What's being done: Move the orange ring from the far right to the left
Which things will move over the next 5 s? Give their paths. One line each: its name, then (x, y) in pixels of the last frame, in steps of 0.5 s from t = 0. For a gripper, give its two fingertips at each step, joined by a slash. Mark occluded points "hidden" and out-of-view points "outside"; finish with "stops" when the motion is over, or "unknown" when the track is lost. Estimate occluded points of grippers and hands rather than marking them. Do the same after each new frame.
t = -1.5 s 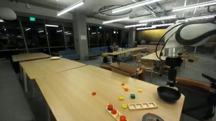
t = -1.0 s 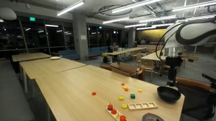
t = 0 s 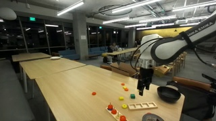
gripper: (147, 90)/(142, 95) (135, 96)/(128, 102) (125, 100)/(117, 106) (117, 104)/(109, 109) (114, 104)/(106, 109) (114, 103)/(105, 108) (114, 103)/(106, 108) (117, 103)/(109, 109) (117, 105)/(109, 111) (116, 105)/(108, 111) (115, 105)/(107, 111)

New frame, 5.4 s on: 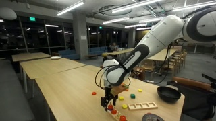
orange ring: (110, 107) (109, 107) (110, 105) (114, 105) (116, 107) (116, 110) stops
blue ring: (110, 109) (109, 109) (110, 106) (114, 107) (115, 109) (116, 112) stops
wooden peg board with rings: (117, 116) (116, 116) (117, 114) (121, 114) (122, 116) (122, 118) stops
gripper: (114, 105)/(106, 111) (111, 107)/(108, 109) (112, 104)/(108, 107) (116, 104)/(113, 107) (118, 106)/(115, 110) (118, 110)/(115, 113) (118, 109)/(112, 114) (117, 107)/(109, 113) (120, 105)/(112, 111) (122, 109)/(114, 117) (121, 110)/(113, 118)

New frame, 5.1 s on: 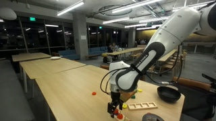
orange ring: (115, 111) (115, 111) (115, 111) (116, 110) (116, 108) (116, 104) (115, 104) (113, 112) (113, 119) hidden hidden
blue ring: (115, 113) (115, 113) (115, 113) (115, 112) (116, 110) (116, 107) (116, 111) (116, 111) (116, 111) hidden hidden
gripper: (120, 110)/(113, 117) (119, 108)/(111, 116) (118, 107)/(110, 114) (116, 110)/(112, 113) (116, 107)/(113, 110) (117, 102)/(114, 105) (115, 101)/(112, 105) (112, 112)/(109, 116) (112, 119)/outside outside outside

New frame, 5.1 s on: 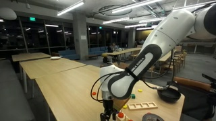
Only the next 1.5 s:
gripper: (114, 120)/outside (115, 104)/(107, 112) (129, 80)/(124, 86) (147, 73)/(145, 79)

